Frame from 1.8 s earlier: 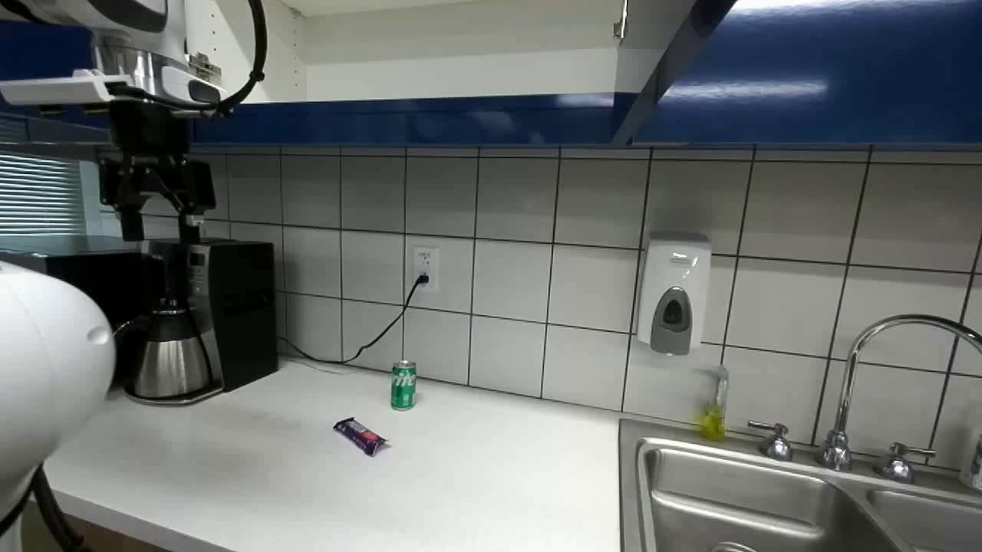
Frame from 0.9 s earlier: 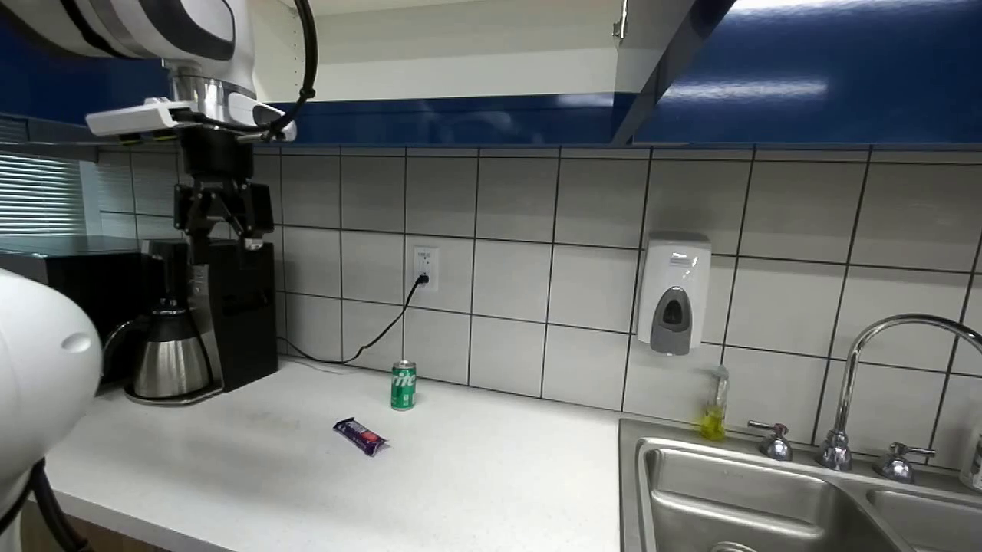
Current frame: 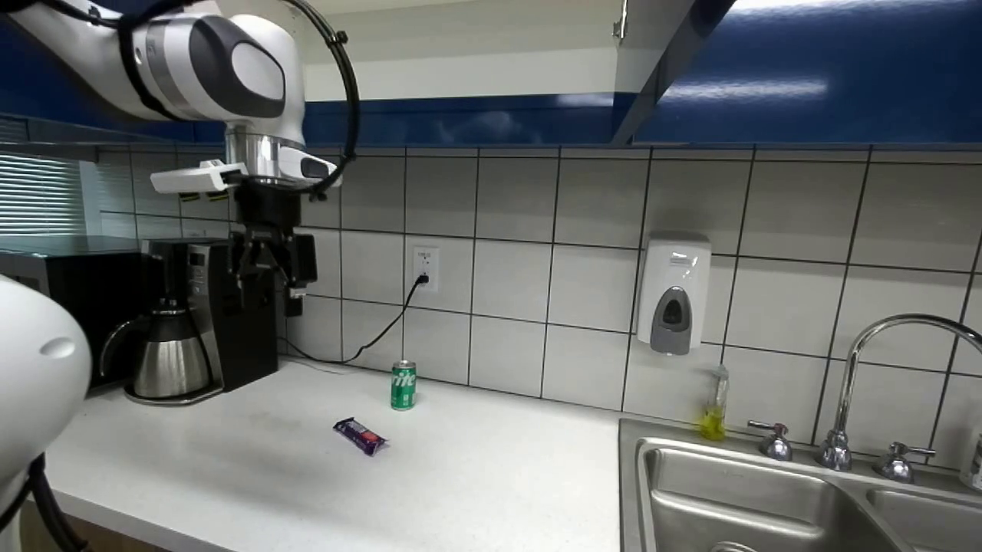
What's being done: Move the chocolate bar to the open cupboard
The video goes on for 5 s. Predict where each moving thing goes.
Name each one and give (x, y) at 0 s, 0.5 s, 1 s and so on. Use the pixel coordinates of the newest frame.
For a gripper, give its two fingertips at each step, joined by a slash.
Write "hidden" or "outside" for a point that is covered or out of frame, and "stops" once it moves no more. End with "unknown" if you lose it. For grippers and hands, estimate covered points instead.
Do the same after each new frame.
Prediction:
gripper: (295, 316)/(253, 309) (306, 369)/(264, 359) (326, 392)/(282, 384) (355, 398)/(309, 394) (366, 408)/(319, 407) (371, 416)/(324, 417) (378, 421)/(332, 428) (377, 422)/(333, 432) (376, 425)/(332, 435) stops

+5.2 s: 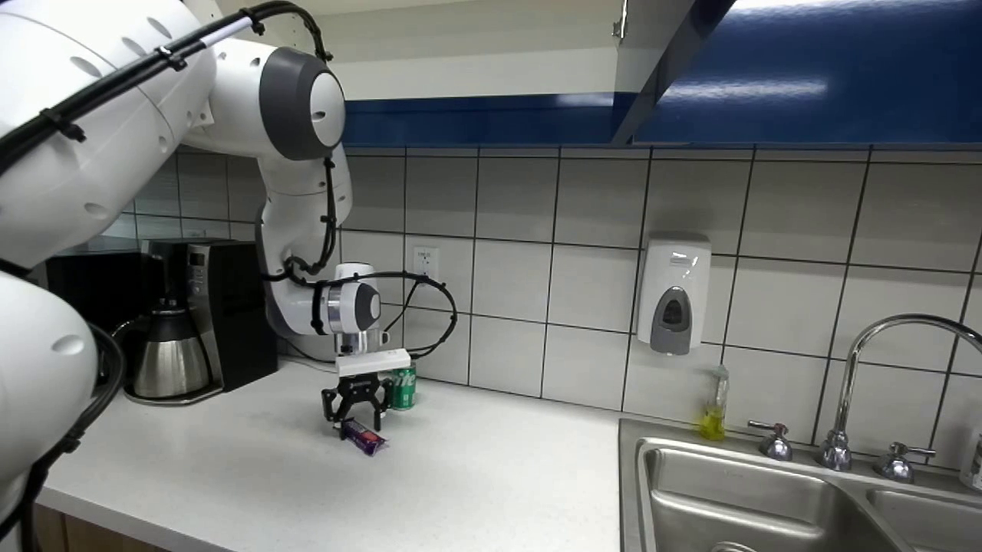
purple wrapped chocolate bar: (362, 435) (366, 435) (365, 435) (358, 425) (349, 409) (343, 406) (327, 409) (304, 414) (278, 411) (262, 376) (246, 312)
gripper: (375, 430)/(344, 438) (371, 429)/(353, 434) (371, 430)/(353, 434) (370, 420)/(351, 423) (364, 405)/(346, 406) (361, 403)/(342, 403) (348, 406)/(327, 406) (329, 408)/(306, 409) (304, 412)/(279, 412) (294, 373)/(268, 374) (280, 308)/(253, 310)

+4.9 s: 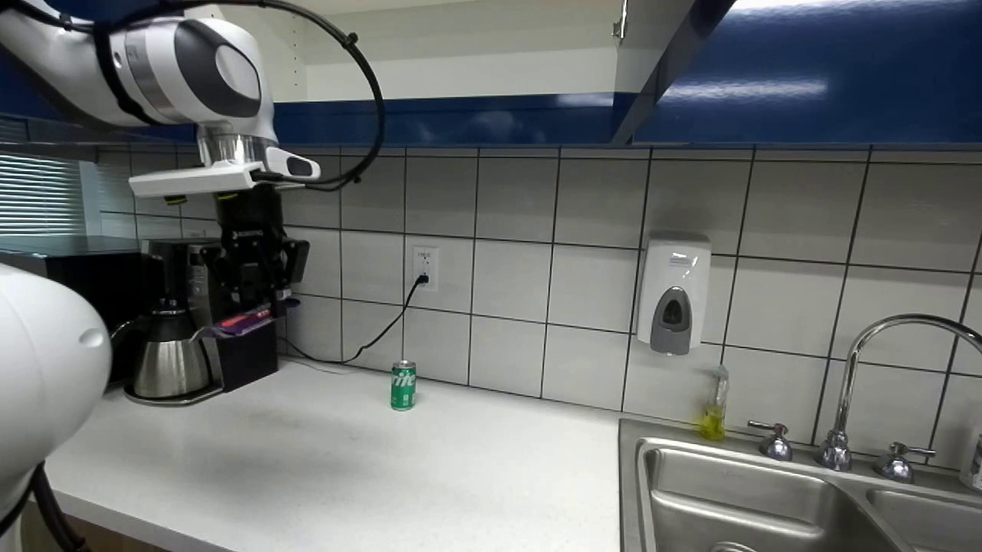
purple wrapped chocolate bar: (247, 322) (236, 251) (224, 179) (220, 119) (229, 81) (239, 64) (261, 60) (282, 60) (296, 65) (306, 71) (313, 78)
gripper: (281, 318)/(254, 320) (275, 246)/(248, 248) (265, 178)/(239, 181) (257, 110)/(232, 114) (261, 71)/(238, 75) (272, 65)/(251, 68) (290, 58)/(271, 61) (308, 57)/(290, 60) (320, 64)/(303, 66) (327, 70)/(311, 72) (334, 79)/(319, 80)

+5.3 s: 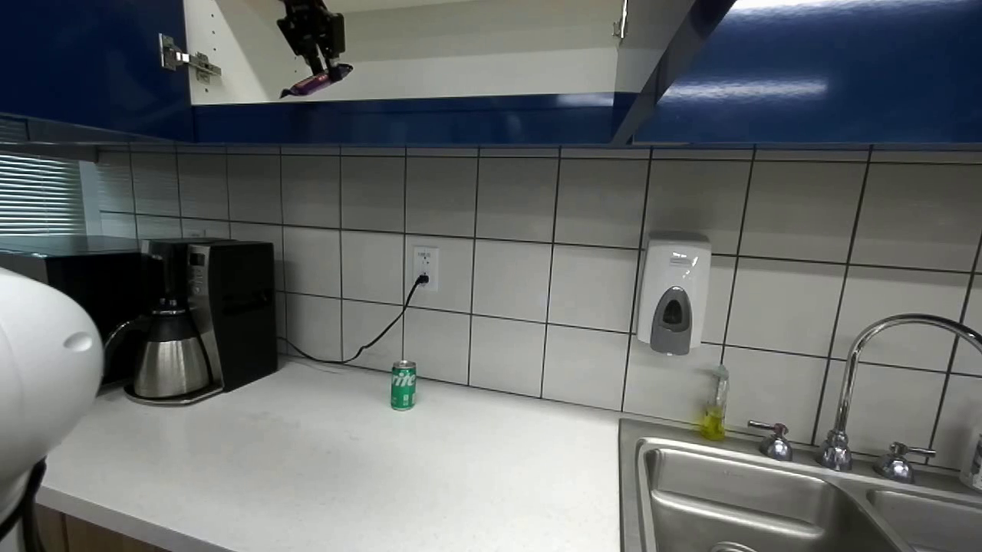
purple wrapped chocolate bar: (316, 81) (320, 85) (321, 94) stops
gripper: (338, 81)/(323, 81) (341, 84)/(326, 84) (348, 93)/(334, 93) (357, 100)/(338, 100) (364, 91)/(333, 91) (363, 87)/(333, 87) (360, 78)/(329, 78) (353, 73)/(321, 75) (341, 61)/(308, 63) (319, 51)/(285, 54) (283, 63)/(245, 67)

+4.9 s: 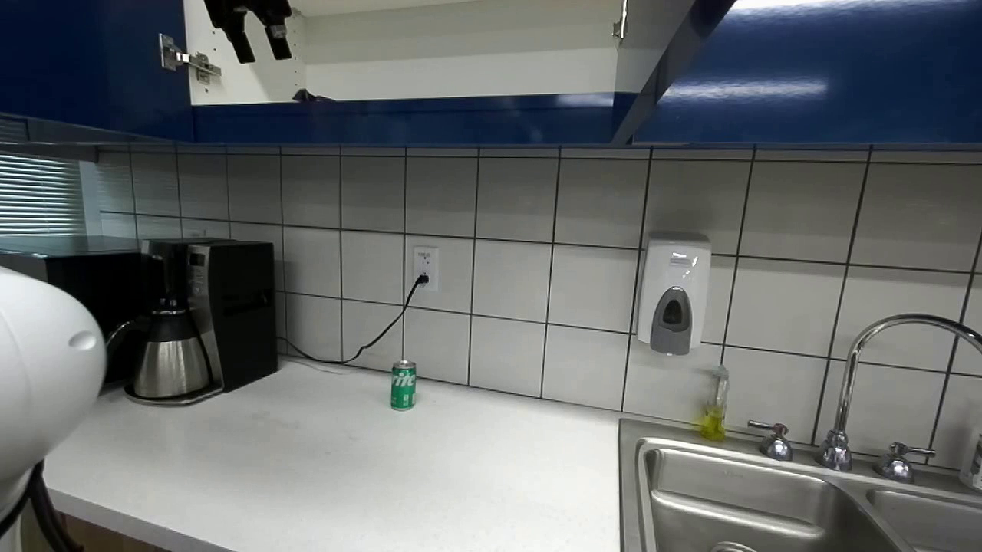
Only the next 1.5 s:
gripper: (287, 59)/(250, 63) (274, 111)/(226, 116) (270, 190)/(215, 195) (268, 222)/(212, 226)

